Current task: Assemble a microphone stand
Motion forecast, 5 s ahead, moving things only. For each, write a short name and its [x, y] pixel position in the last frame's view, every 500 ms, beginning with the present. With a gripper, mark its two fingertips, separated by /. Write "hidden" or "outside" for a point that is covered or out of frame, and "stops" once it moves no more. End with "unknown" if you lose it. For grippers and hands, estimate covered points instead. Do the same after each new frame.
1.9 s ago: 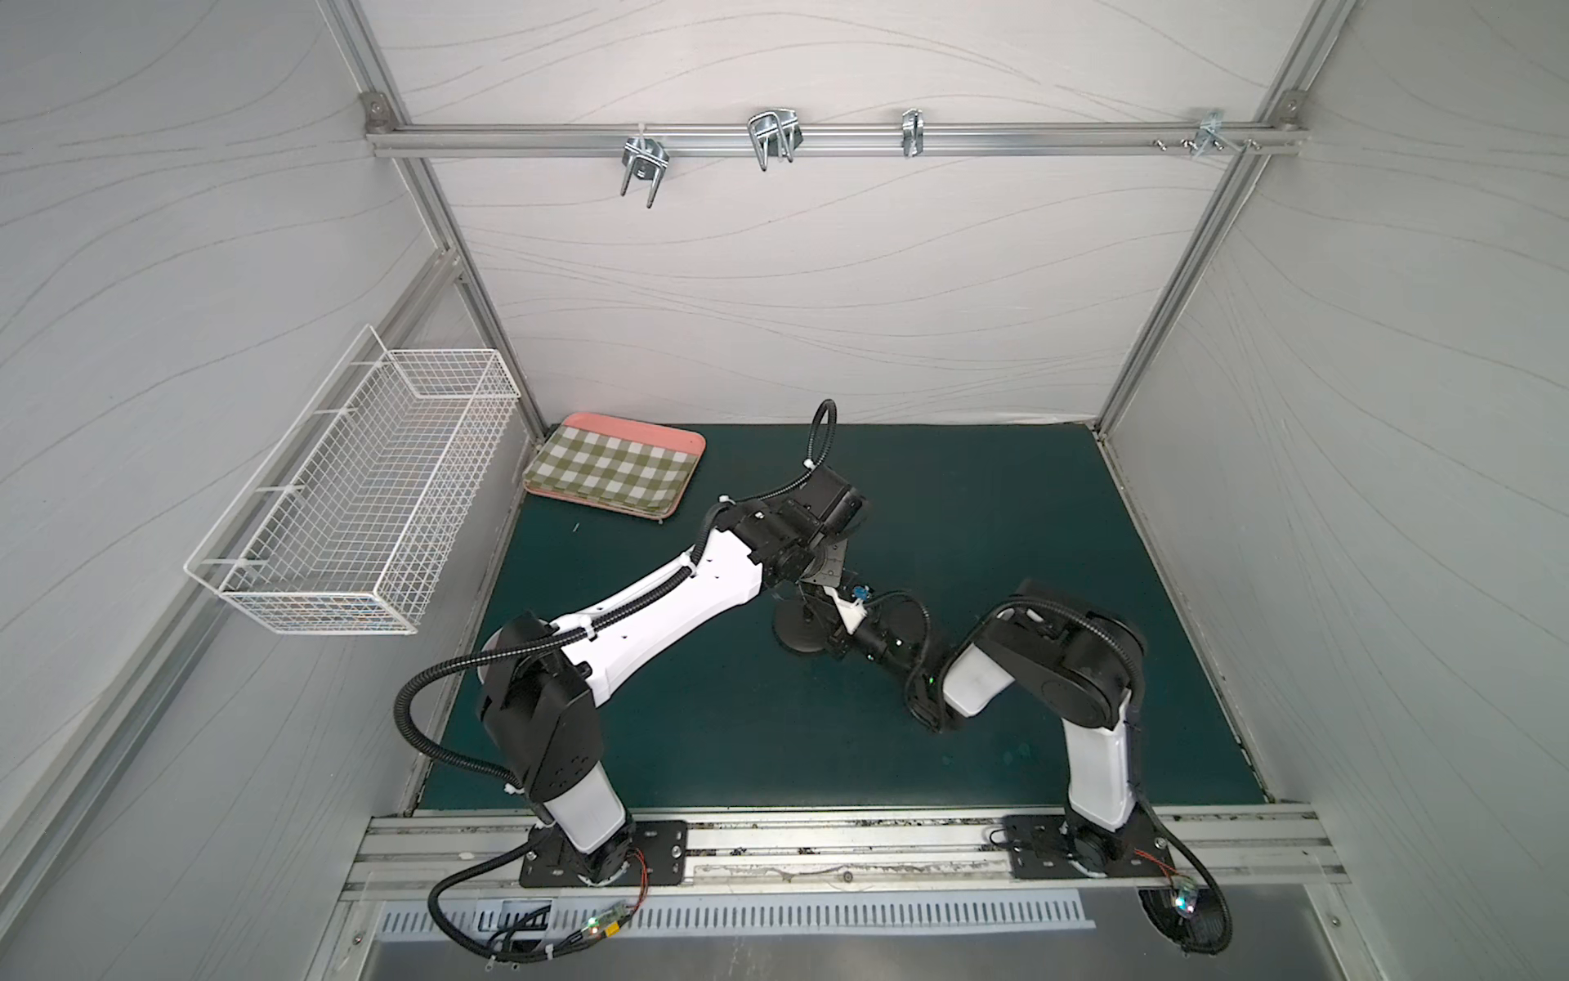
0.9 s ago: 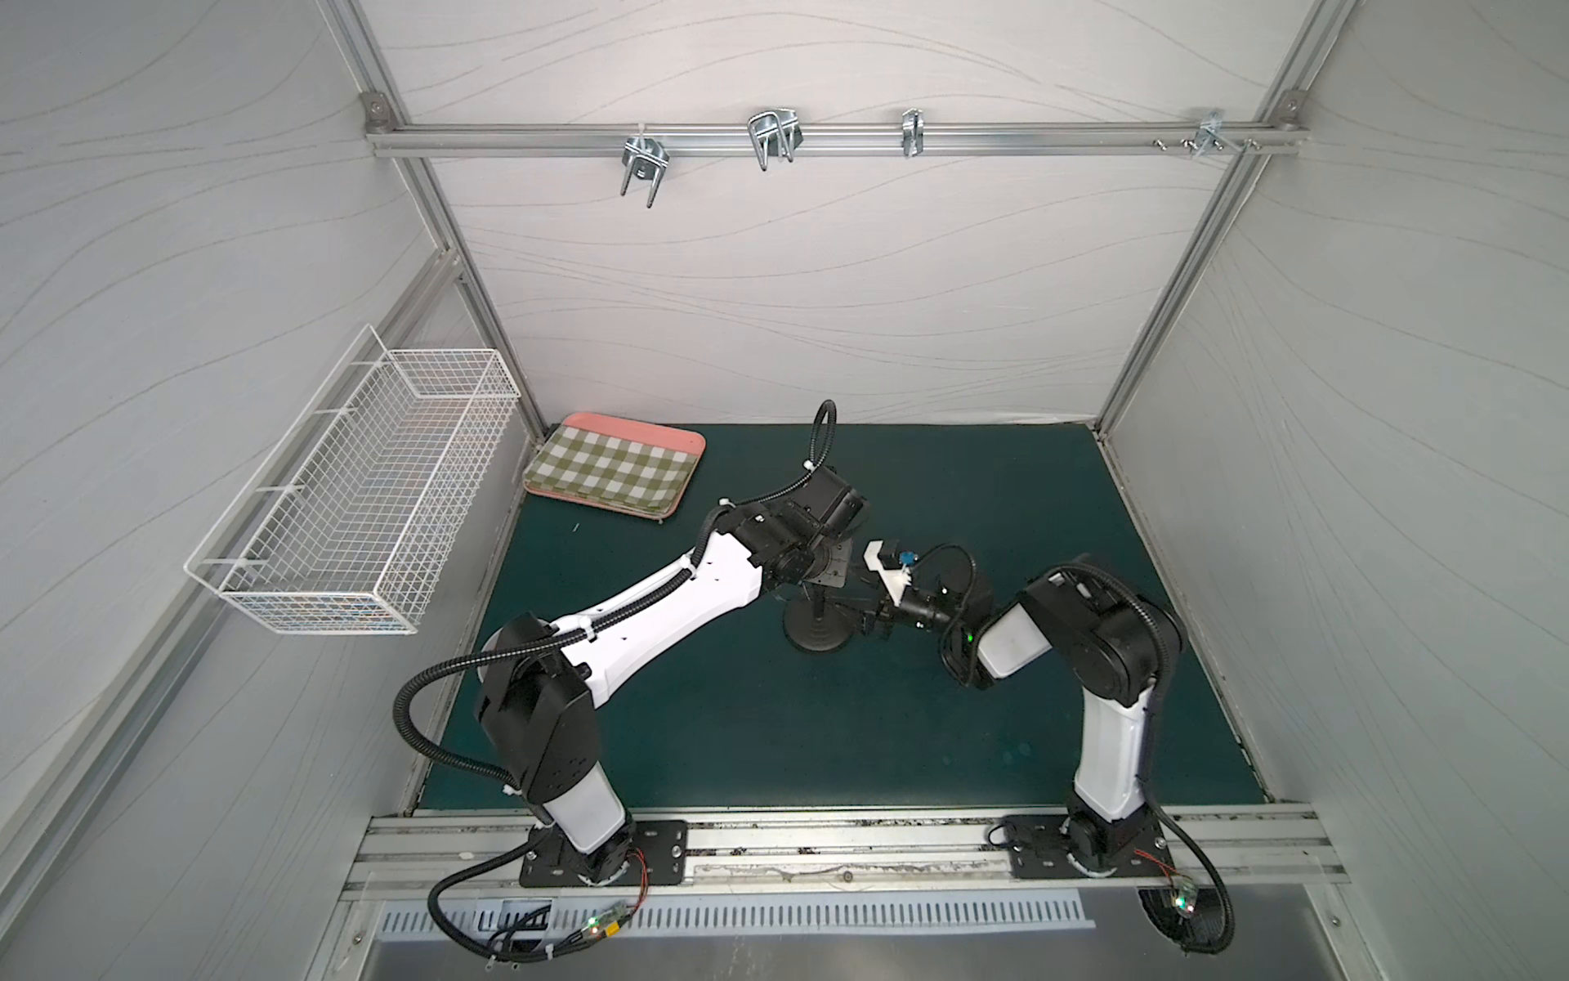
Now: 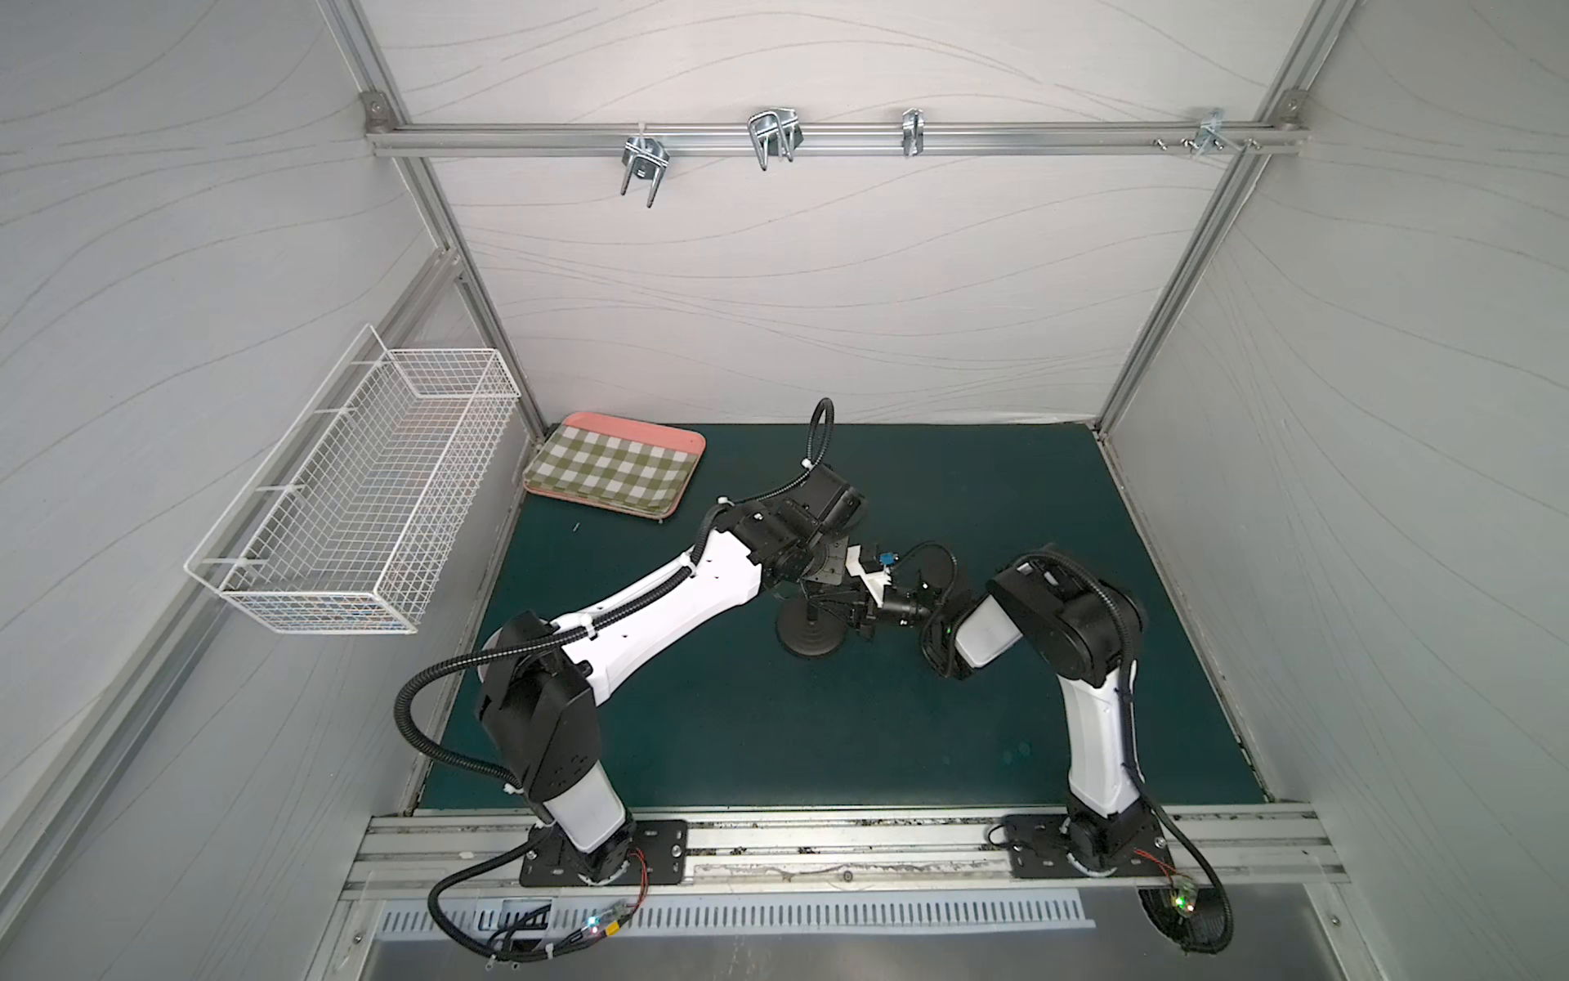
black round stand base: [811, 625] [794, 620] [811, 625] [807, 625] [802, 625] [797, 625] [805, 628] [808, 630] [811, 628] [823, 611] [843, 579]
black pole with microphone clip: [816, 584] [804, 579] [816, 584] [812, 583] [808, 582] [804, 581] [812, 584] [814, 586] [817, 579] [837, 552] [865, 512]
left gripper: [814, 571]/[829, 564] [804, 567]/[819, 562] [814, 571]/[829, 564] [810, 571]/[825, 564] [806, 571]/[820, 564] [802, 571]/[816, 564] [809, 574]/[824, 567] [809, 576]/[824, 569] [784, 593]/[817, 578] [769, 627]/[768, 610] [796, 597]/[800, 579]
right gripper: [811, 603]/[814, 591] [792, 596]/[804, 589] [809, 606]/[819, 594] [803, 603]/[814, 593] [798, 601]/[809, 592] [792, 598]/[804, 591] [794, 621]/[808, 603] [804, 610]/[813, 597] [807, 604]/[814, 592] [824, 588]/[829, 576] [848, 553]/[853, 541]

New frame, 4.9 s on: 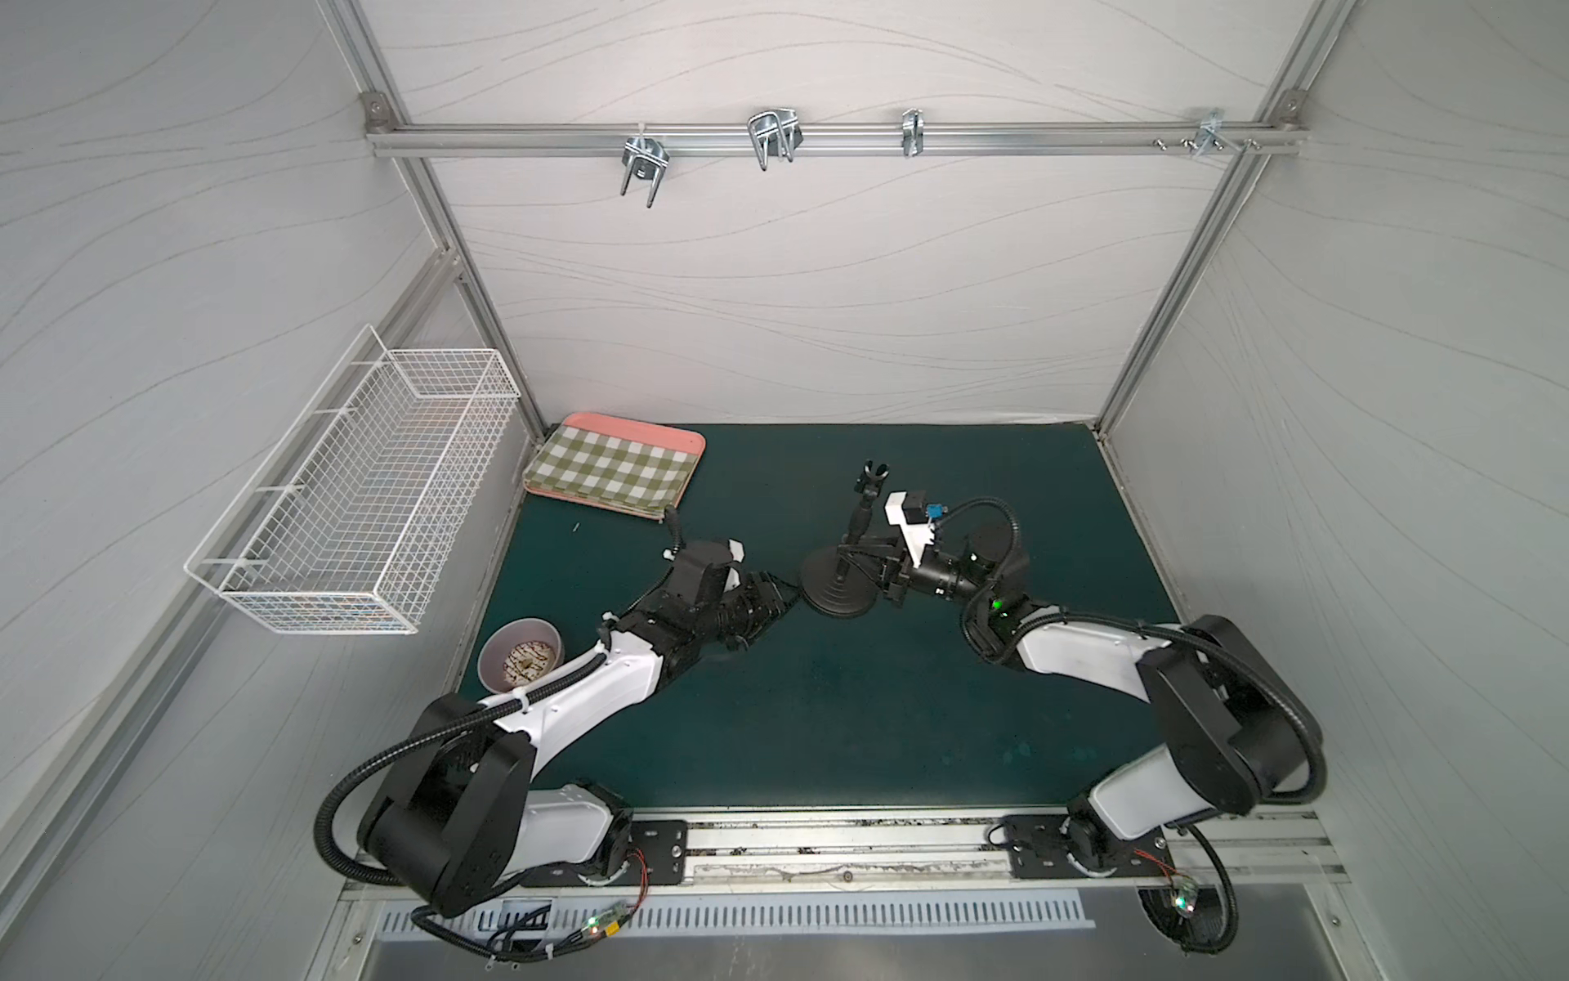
left gripper: [794, 603]/[799, 586] [802, 571]/[802, 549] [814, 569]/[814, 549] [826, 567]/[826, 549] [832, 569]/[832, 552] [832, 574]/[834, 556] [833, 578]/[836, 561] [832, 573]/[832, 558] [819, 564]/[819, 549] stops
right gripper: [843, 557]/[848, 544] [865, 540]/[870, 527] [864, 538]/[869, 525] [863, 535]/[868, 523] [864, 534]/[869, 522] [866, 533]/[871, 521] [867, 532]/[872, 520] [858, 534]/[869, 524] [854, 552]/[872, 529] [855, 543]/[867, 516] [846, 533]/[854, 516]

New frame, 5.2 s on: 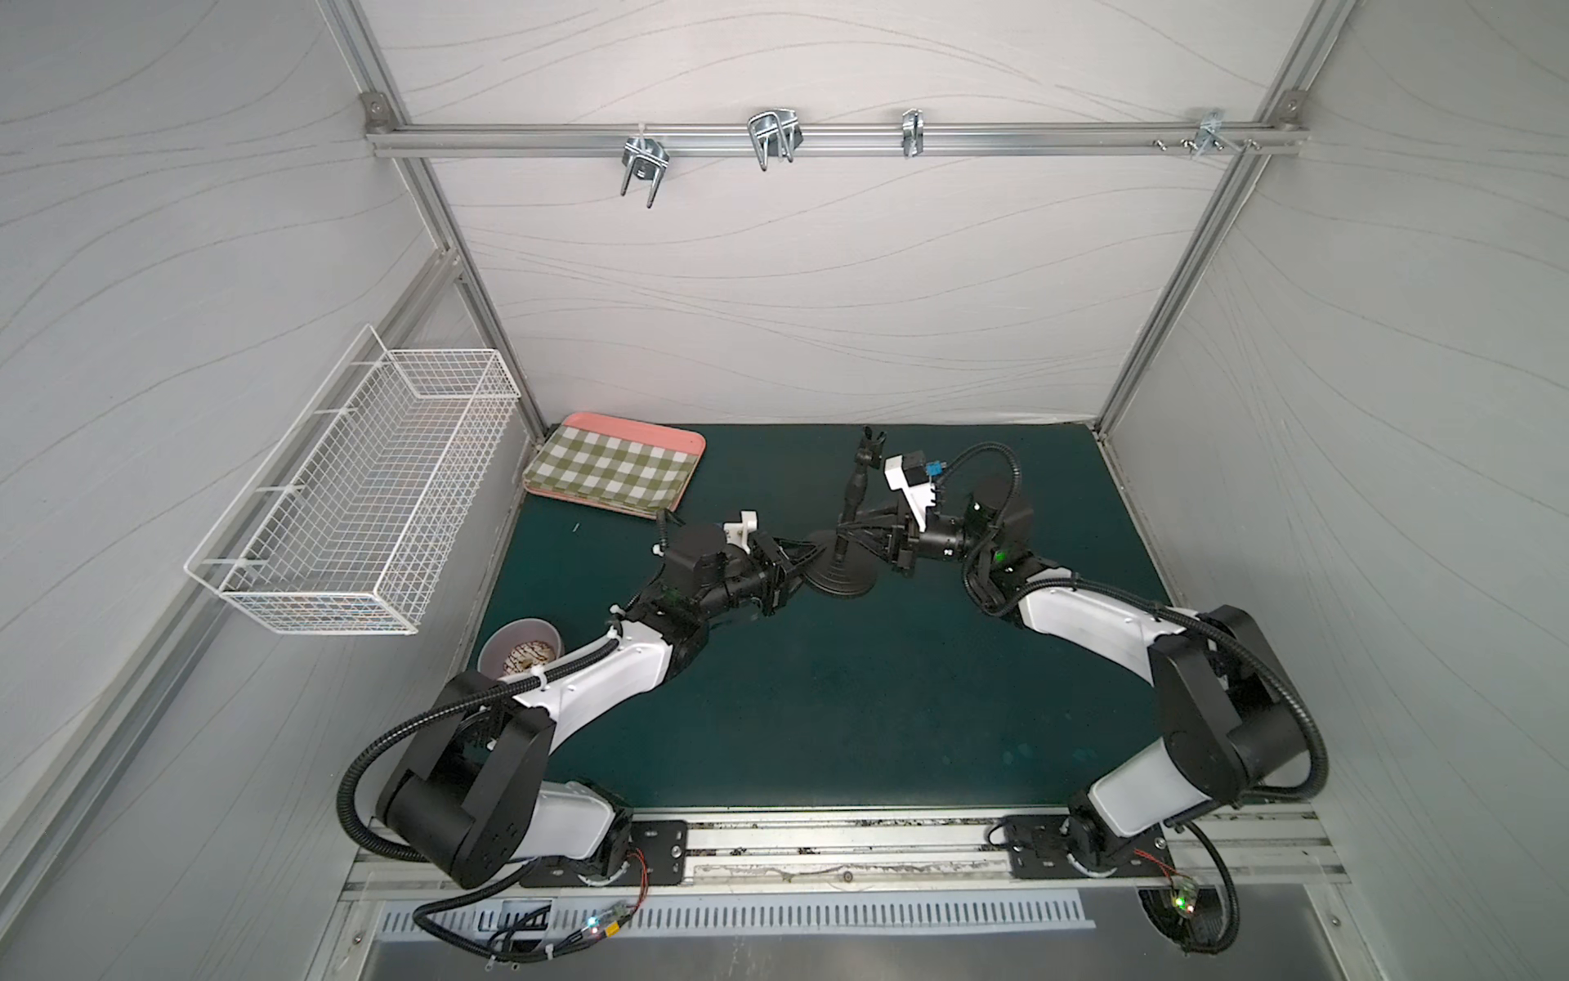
black round stand base: [841, 564] [833, 563] [826, 554] [828, 553] [827, 550] [829, 552] [823, 550] [805, 540] stops
black pole with microphone clip: [856, 490] [849, 491] [843, 481] [842, 479] [838, 475] [839, 477] [836, 476] [819, 464] stops
left gripper: [819, 562]/[819, 547] [811, 558]/[814, 543] [804, 549]/[807, 535] [806, 548]/[808, 534] [805, 546]/[807, 531] [806, 547]/[809, 532] [802, 546]/[804, 531] [784, 537]/[787, 521] stops
right gripper: [841, 530]/[848, 517] [838, 534]/[856, 520] [851, 532]/[880, 508] [843, 534]/[853, 505] [831, 519]/[839, 500] [827, 517]/[836, 504] [822, 527]/[837, 511] [820, 526]/[837, 502] [843, 500]/[842, 475] [809, 512]/[815, 491] [802, 516]/[812, 504]

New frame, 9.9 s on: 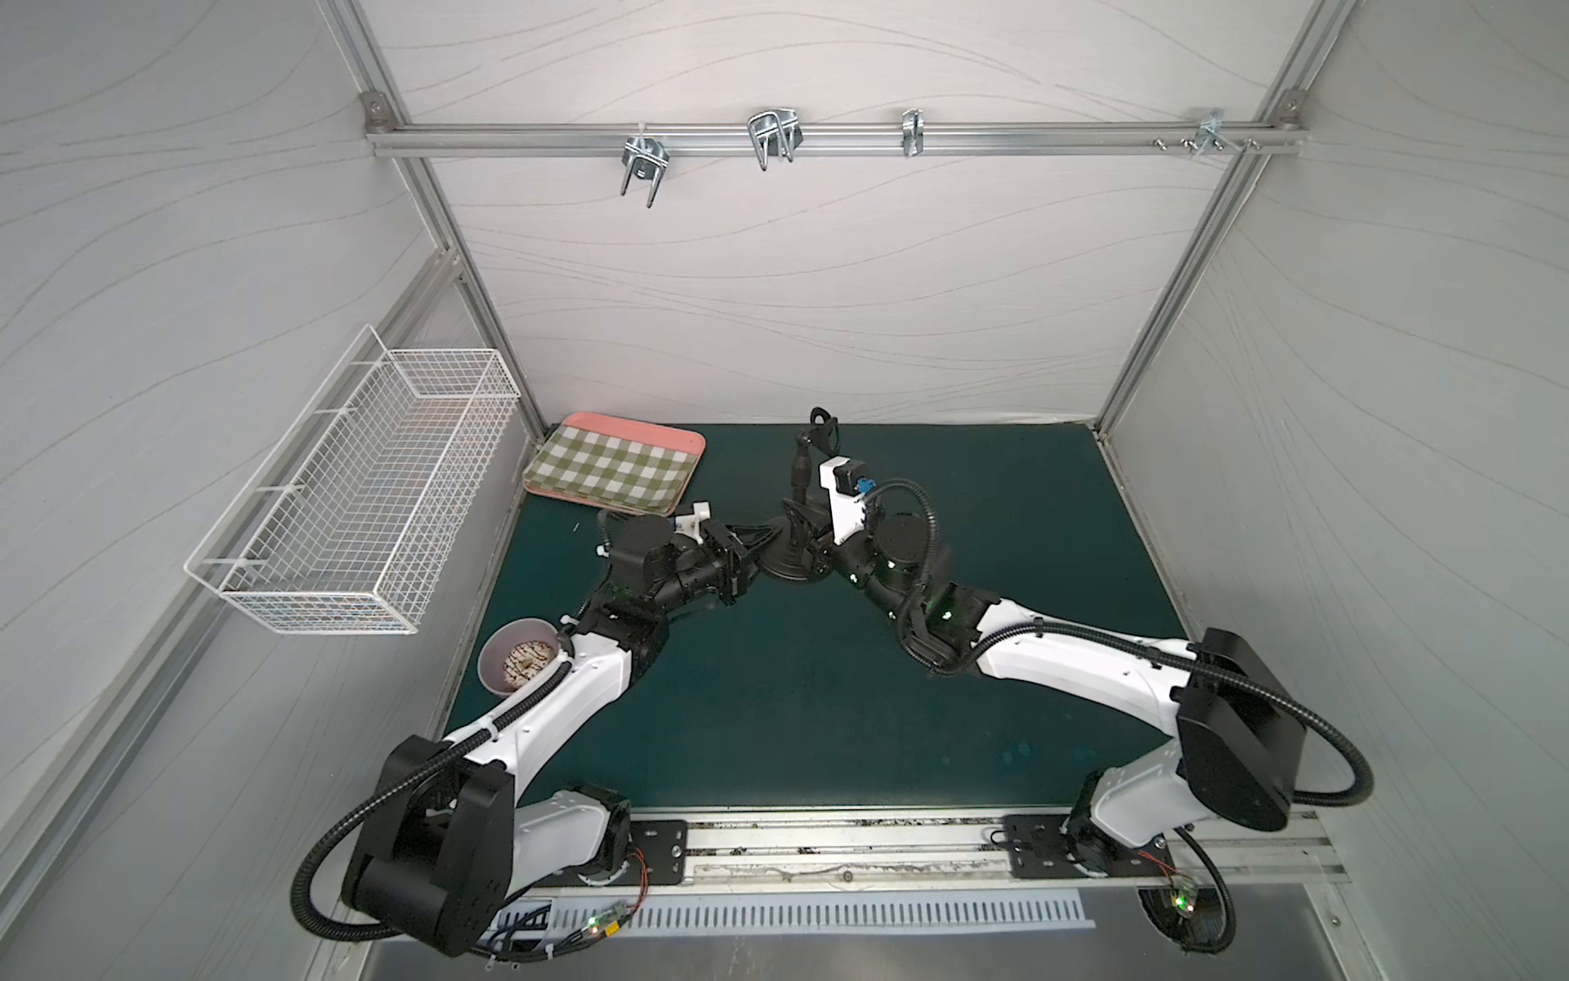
right gripper: [787, 510]/[802, 503] [808, 519]/[831, 487] [800, 512]/[807, 485] [789, 511]/[798, 496] [784, 525]/[802, 510] [790, 539]/[815, 515] [786, 529]/[804, 510] [782, 518]/[793, 506] [778, 527]/[796, 517] [806, 512]/[818, 488] [800, 511]/[808, 488]

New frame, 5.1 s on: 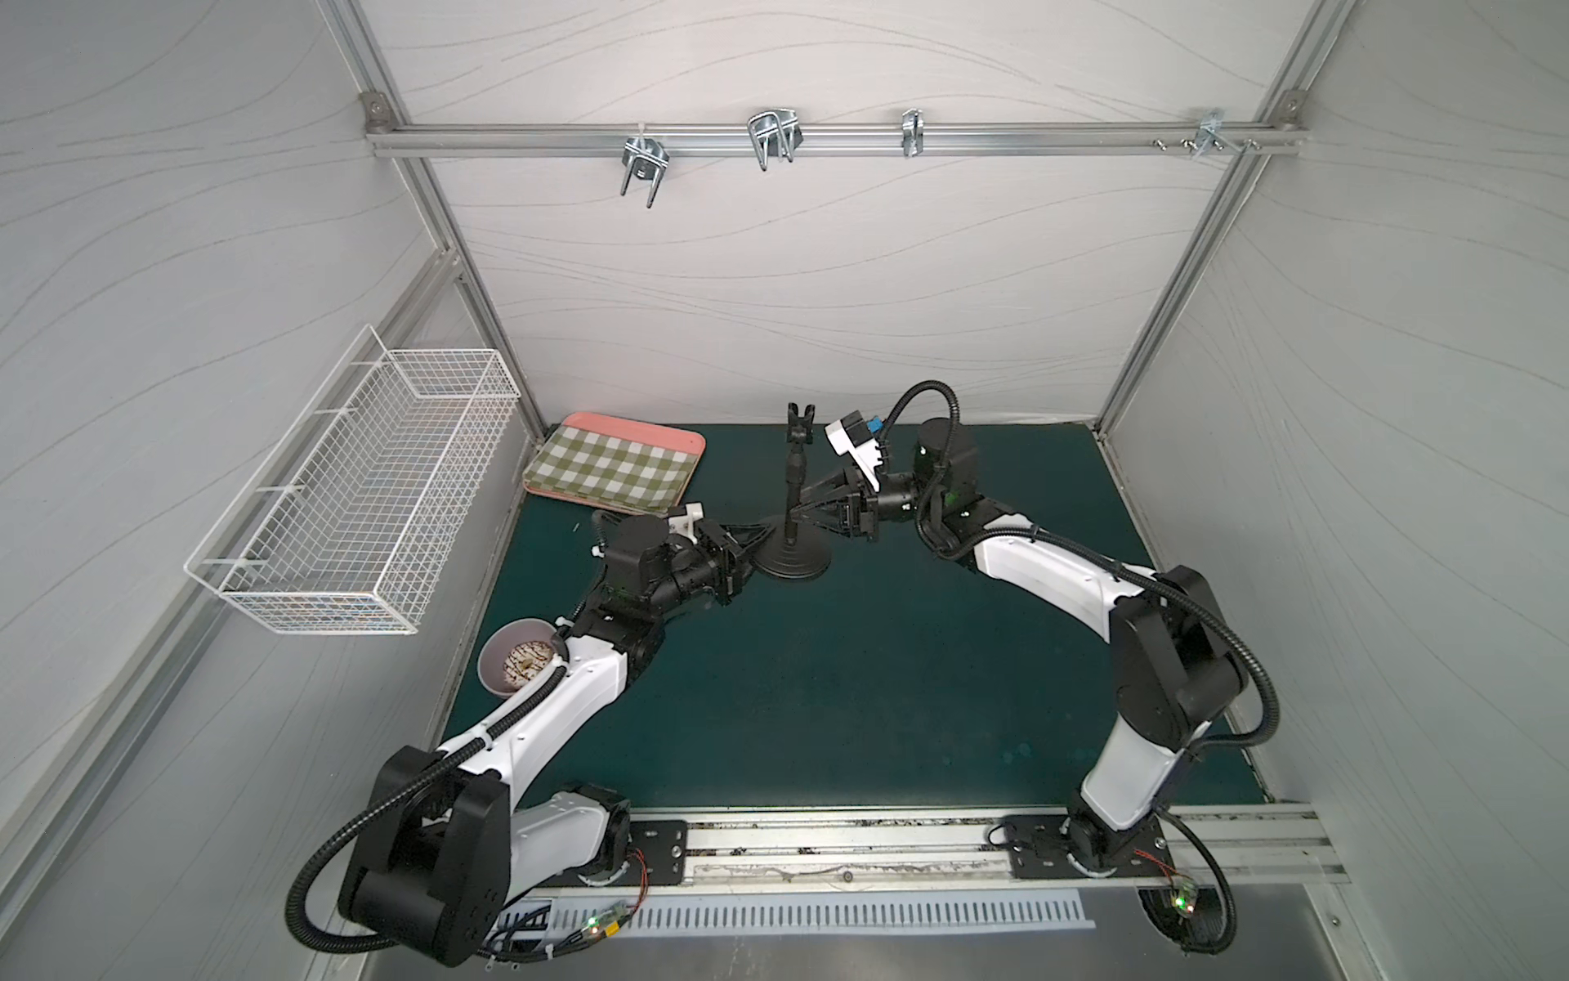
right gripper: [794, 513]/[802, 493] [782, 515]/[794, 503] [775, 527]/[797, 517] [803, 515]/[821, 488] [788, 515]/[794, 494] [778, 517]/[789, 506] [778, 519]/[792, 504] [785, 516]/[794, 489] [777, 511]/[786, 495] [775, 523]/[796, 511] [758, 554]/[794, 532]

